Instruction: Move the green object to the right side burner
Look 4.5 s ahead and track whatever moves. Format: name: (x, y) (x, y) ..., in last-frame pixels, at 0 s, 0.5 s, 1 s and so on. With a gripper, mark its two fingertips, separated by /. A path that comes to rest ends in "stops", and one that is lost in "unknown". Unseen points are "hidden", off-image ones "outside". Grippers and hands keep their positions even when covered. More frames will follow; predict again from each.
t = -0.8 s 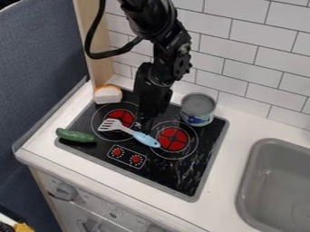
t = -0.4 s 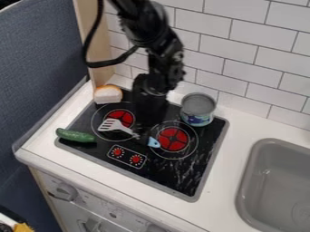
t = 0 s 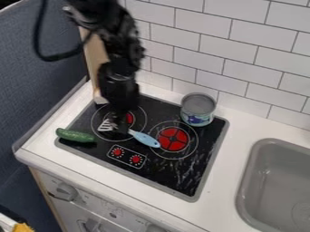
green cucumber: (76, 136) (76, 136) (76, 136) (77, 130) (80, 126) (87, 122) (111, 125) (136, 139) (161, 153) (165, 154)
black robot gripper: (119, 134)/(127, 121) (82, 137)/(93, 124) (68, 144)/(78, 130) (66, 141)/(73, 131) (70, 136)/(74, 127) (79, 133)/(81, 123) (107, 137)/(105, 127) (135, 152)/(131, 141) (162, 166)/(156, 156) (166, 167)/(159, 157)

